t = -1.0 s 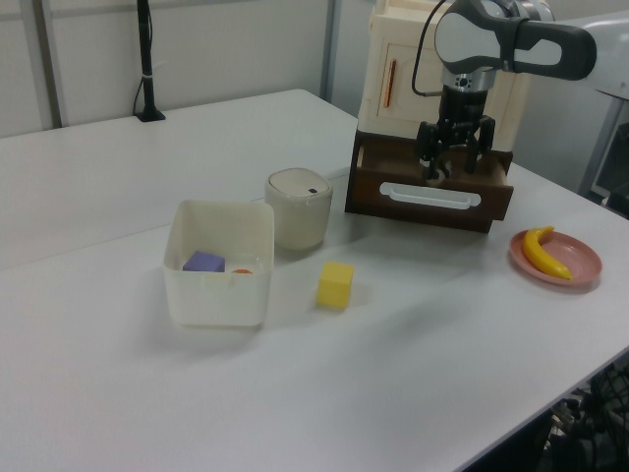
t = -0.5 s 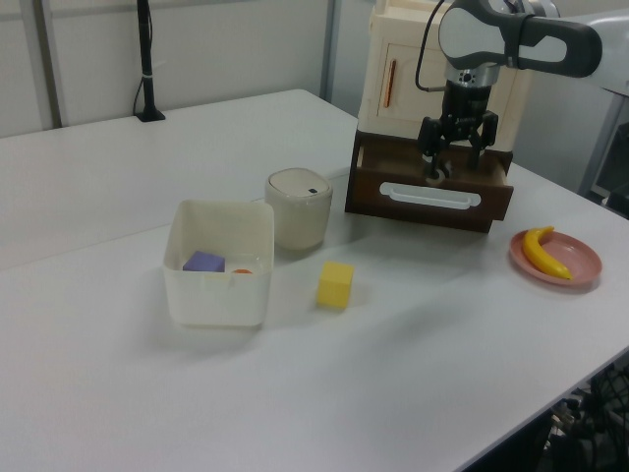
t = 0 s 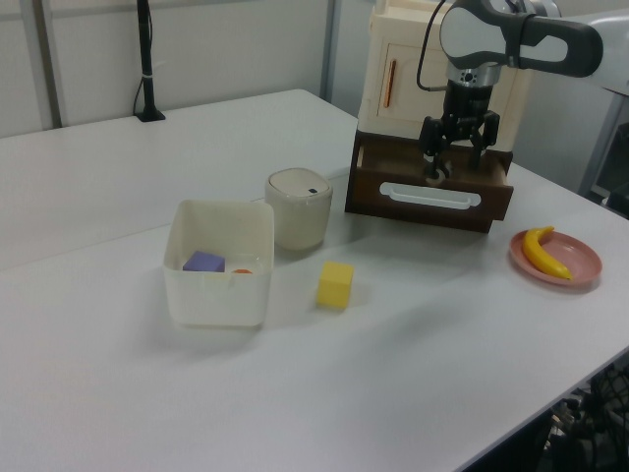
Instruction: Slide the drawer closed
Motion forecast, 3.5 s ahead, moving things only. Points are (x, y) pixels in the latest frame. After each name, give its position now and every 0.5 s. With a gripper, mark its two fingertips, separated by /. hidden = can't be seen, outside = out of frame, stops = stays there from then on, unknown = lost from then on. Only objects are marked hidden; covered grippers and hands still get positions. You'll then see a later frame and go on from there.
brown drawer with white handle: (432, 182) (432, 182) (432, 182) (432, 181) (431, 175) (431, 162) stops
gripper: (470, 167)/(432, 173) (458, 176)/(442, 177) (438, 191)/(438, 191) (431, 208)/(431, 208) (426, 208)/(426, 208) (432, 182)/(432, 182) (433, 180)/(432, 180) (455, 164)/(429, 167)

